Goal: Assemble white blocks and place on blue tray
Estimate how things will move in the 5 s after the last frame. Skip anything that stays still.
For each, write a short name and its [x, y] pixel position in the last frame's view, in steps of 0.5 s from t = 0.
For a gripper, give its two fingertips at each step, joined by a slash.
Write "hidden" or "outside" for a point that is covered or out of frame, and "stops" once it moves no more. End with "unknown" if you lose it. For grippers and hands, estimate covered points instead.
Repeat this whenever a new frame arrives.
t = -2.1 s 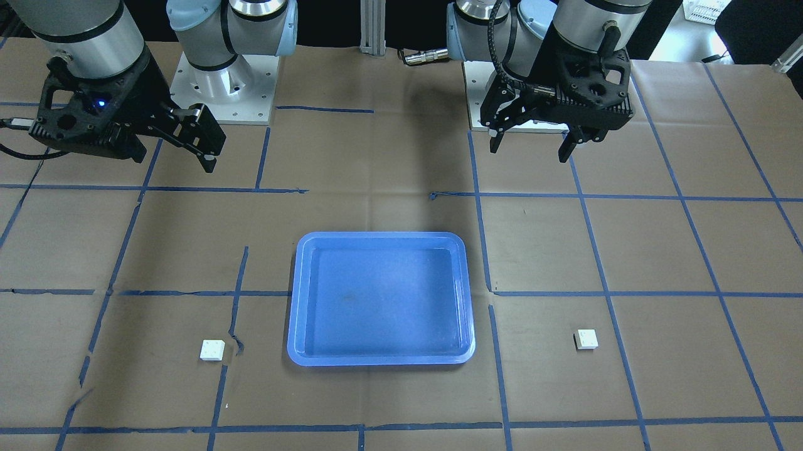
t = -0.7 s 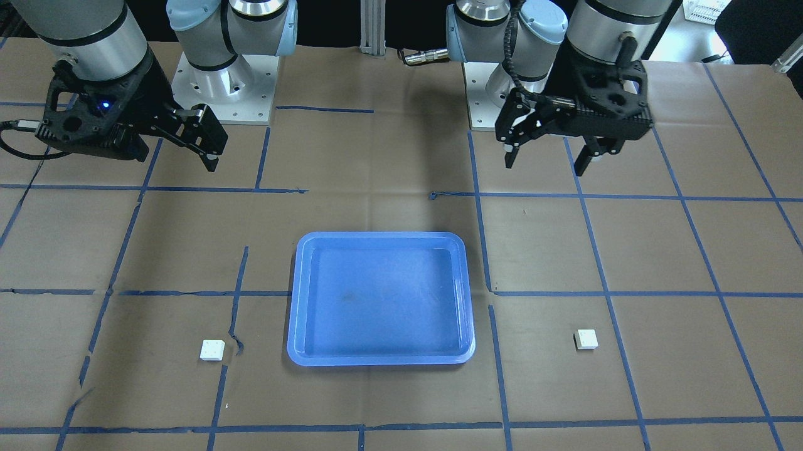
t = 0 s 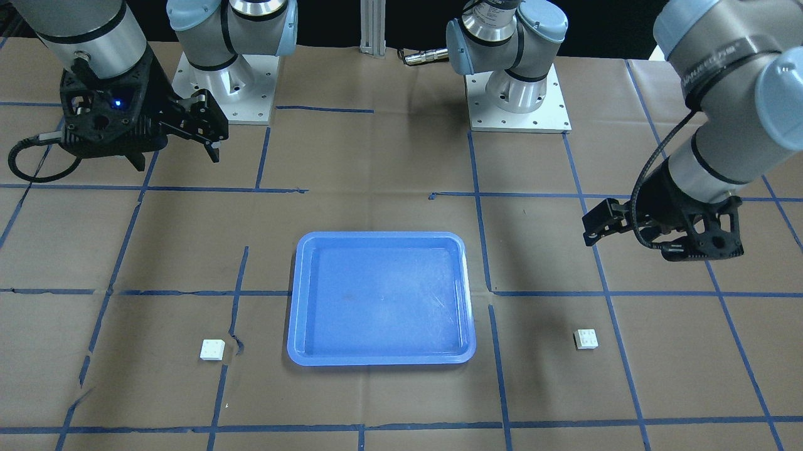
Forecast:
white block: [586, 338] [586, 338] [586, 338] [582, 337] [568, 333] [554, 329] [499, 313] [437, 295] [400, 285] [392, 288] [388, 289]
robot's left gripper: [639, 241]/[588, 243] [624, 300]/[578, 303] [607, 325]/[565, 328] [604, 330]/[563, 331] [593, 333]/[575, 333] [577, 328]/[559, 325] [476, 304]/[462, 292] [422, 289]/[418, 274] [399, 289]/[398, 273] [392, 297]/[391, 281] [395, 302]/[390, 264]
robot's right gripper: [217, 161]/[147, 169] [211, 162]/[149, 195] [187, 188]/[143, 238] [169, 210]/[142, 267] [163, 232]/[145, 289] [175, 272]/[164, 325] [202, 306]/[193, 356] [213, 318]/[204, 367] [215, 320]/[206, 368] [215, 325]/[209, 365] [215, 337]/[212, 357]

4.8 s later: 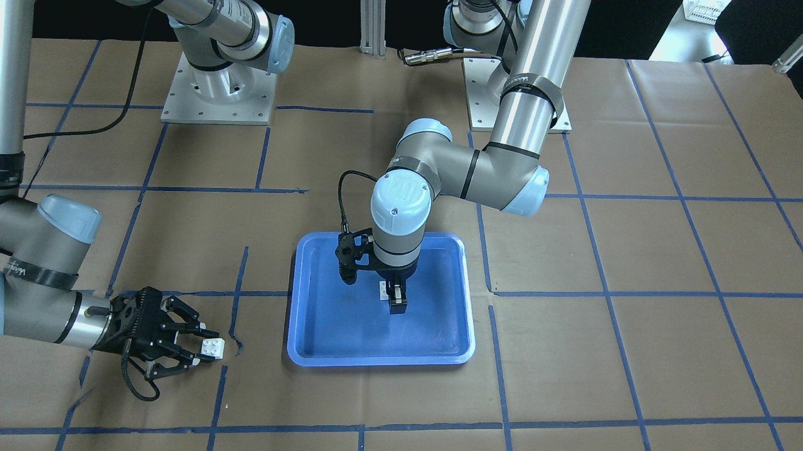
white block: [212, 350] [219, 340] [226, 330] [243, 320] [289, 310] [336, 299] [364, 293] [370, 291] stops
robot's left gripper: [393, 303]/[390, 273] [404, 284]/[396, 241] [456, 231]/[418, 196] [519, 185]/[462, 171] [563, 145]/[503, 140] [568, 145]/[508, 140] stops
robot's right gripper: [216, 335]/[212, 358] [212, 341]/[209, 359] [207, 338]/[202, 358] [249, 310]/[245, 329] [312, 299]/[308, 318] [353, 284]/[350, 301] [367, 286]/[365, 302] [373, 282]/[372, 297] stops

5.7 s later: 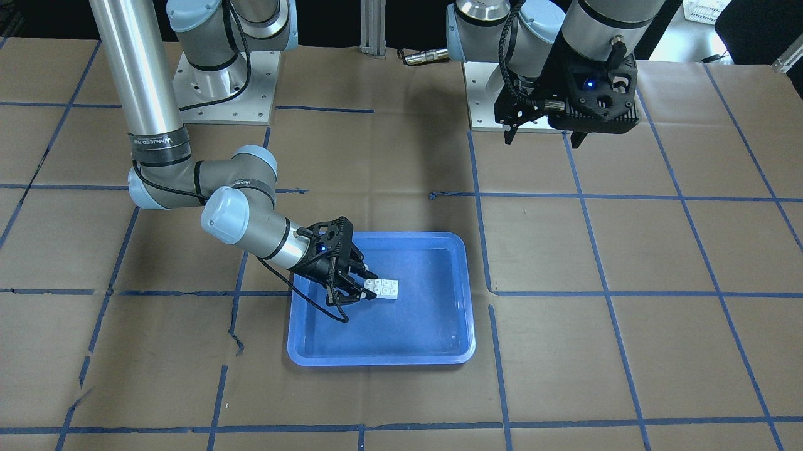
robot's right gripper: [375, 280]/[373, 296] [375, 279]/[374, 296] [375, 278]/[373, 297] [375, 277]/[373, 297] [374, 270]/[367, 308] [361, 268]/[346, 313] [320, 250]/[293, 295] [258, 234]/[210, 270] [209, 190]/[141, 203] [208, 180]/[139, 179] [212, 177]/[144, 174]

